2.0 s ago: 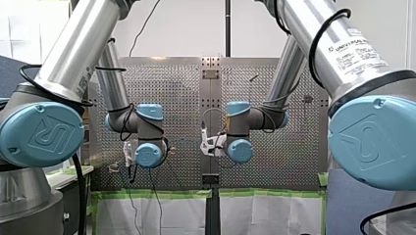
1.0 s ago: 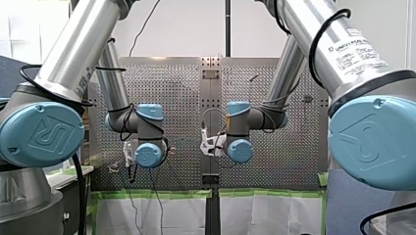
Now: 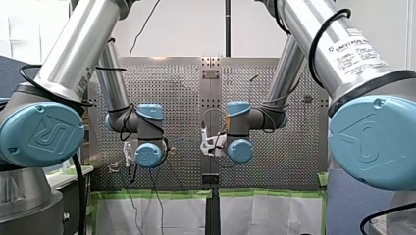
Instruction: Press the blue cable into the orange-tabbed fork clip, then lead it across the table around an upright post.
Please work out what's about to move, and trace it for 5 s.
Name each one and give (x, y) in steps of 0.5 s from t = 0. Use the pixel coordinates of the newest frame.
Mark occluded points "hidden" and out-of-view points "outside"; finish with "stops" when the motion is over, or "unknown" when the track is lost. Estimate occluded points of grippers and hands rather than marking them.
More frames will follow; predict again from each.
blue cable: (151, 174) (151, 174) (151, 174) (151, 174) (148, 179) (145, 182) (144, 184) (147, 186) (147, 188) (140, 193) (134, 195)
robot's left gripper: (163, 143) (163, 143) (163, 143) (163, 143) (161, 154) (160, 156) (160, 156) (161, 154) (157, 156) (150, 163) (142, 172)
robot's right gripper: (223, 138) (223, 138) (223, 138) (223, 138) (223, 139) (222, 140) (214, 153) (219, 166) (211, 166) (208, 176) (205, 167)

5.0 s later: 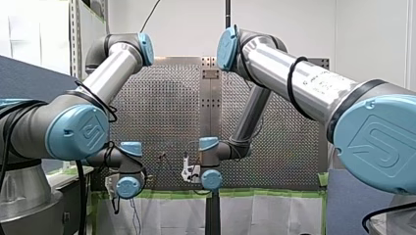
blue cable: (134, 195) (133, 192) (135, 188) (137, 186) (138, 184) (141, 182) (142, 181) (142, 179) stops
robot's left gripper: (142, 172) (135, 171) (141, 164) (144, 162) (146, 162) (149, 160) (149, 163) (150, 160) stops
robot's right gripper: (205, 167) (207, 164) (212, 164) (215, 163) (217, 163) (219, 162) (219, 164) (220, 160) (224, 154) stops

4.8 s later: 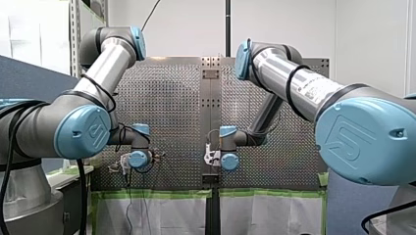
blue cable: (143, 176) (144, 177) (148, 177) (154, 178) stops
robot's left gripper: (152, 156) (148, 164) (149, 170) (153, 170) (152, 163) (154, 156) (154, 159) (154, 159) (154, 160) (162, 159) (173, 153)

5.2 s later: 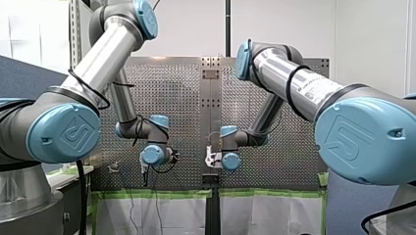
blue cable: (155, 176) (155, 176) (155, 176) (155, 176) (155, 176) (155, 176) (156, 175) (157, 171) (158, 166) (160, 160) (161, 154)
robot's left gripper: (175, 156) (174, 153) (172, 157) (172, 156) (171, 156) (171, 156) (174, 153) (176, 144) (180, 122) (180, 104) (181, 80)
robot's right gripper: (226, 157) (226, 158) (226, 158) (226, 158) (226, 158) (226, 158) (226, 153) (225, 136) (224, 120) (226, 102) (228, 82)

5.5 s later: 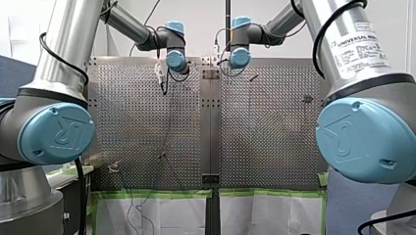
blue cable: (163, 149) (164, 149) (165, 149) (167, 148) (169, 147) (172, 146) (174, 144) (176, 144) (177, 144) (179, 143) (182, 142)
robot's left gripper: (186, 68) (193, 62) (209, 71) (217, 74) (225, 72) (232, 79) (237, 73) (239, 69) (240, 86) stops
robot's right gripper: (233, 62) (243, 48) (250, 50) (261, 53) (269, 54) (277, 55) (280, 60) (284, 67) (288, 75) (290, 88) (289, 105)

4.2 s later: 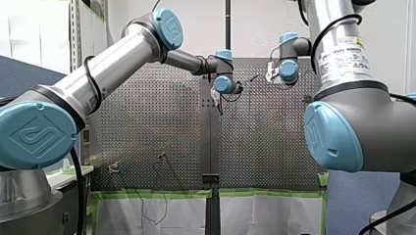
blue cable: (178, 143) (180, 142) (183, 141) (186, 140) (190, 136) (196, 130) (202, 125) (208, 121) (212, 118) (214, 118) (213, 137)
robot's left gripper: (240, 87) (239, 88) (238, 88) (238, 88) (238, 93) (237, 93) (236, 92) (234, 92) (234, 93) (233, 94) (232, 102)
robot's right gripper: (291, 79) (290, 95) (288, 109) (291, 112) (297, 121) (304, 138) (314, 153) (330, 166) (328, 175) (321, 175) (317, 176)

